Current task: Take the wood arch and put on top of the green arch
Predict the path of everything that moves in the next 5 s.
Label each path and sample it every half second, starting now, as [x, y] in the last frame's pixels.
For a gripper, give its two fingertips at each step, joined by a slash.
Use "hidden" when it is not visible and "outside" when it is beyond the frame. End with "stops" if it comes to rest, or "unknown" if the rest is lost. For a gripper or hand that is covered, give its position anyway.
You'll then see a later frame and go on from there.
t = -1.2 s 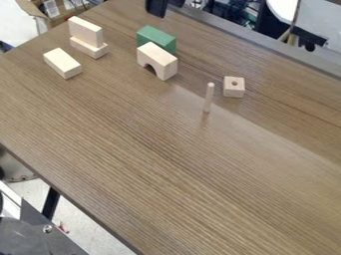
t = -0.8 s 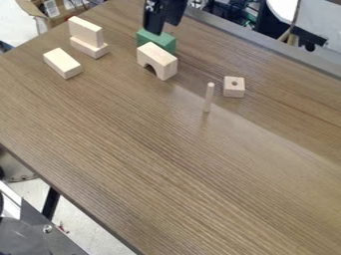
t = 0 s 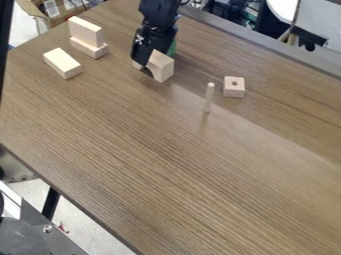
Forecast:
natural wood arch block: [153, 62] [152, 61] [151, 49] [151, 36] [151, 23] [152, 23] [152, 23] [153, 24] [150, 25] [150, 25] [153, 26]
black robot gripper: [139, 64]/[162, 53] [145, 73]/[167, 55] [145, 60]/[166, 42] [145, 47]/[165, 29] [145, 35]/[164, 16] [148, 34]/[165, 16] [149, 35]/[165, 17] [149, 36]/[165, 18] [146, 37]/[163, 19] [146, 37]/[163, 19] [149, 38]/[166, 20]

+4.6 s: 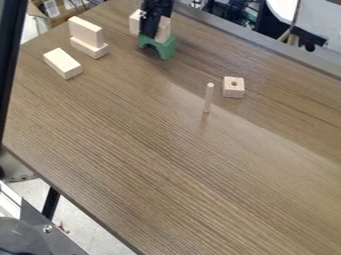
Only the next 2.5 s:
natural wood arch block: [150, 25] [154, 26] [157, 27] [160, 27] stops
black robot gripper: [147, 37]/[163, 19] [150, 38]/[167, 20] [154, 40]/[171, 20] [156, 40]/[174, 21] [158, 34]/[176, 18] [160, 27]/[178, 15]

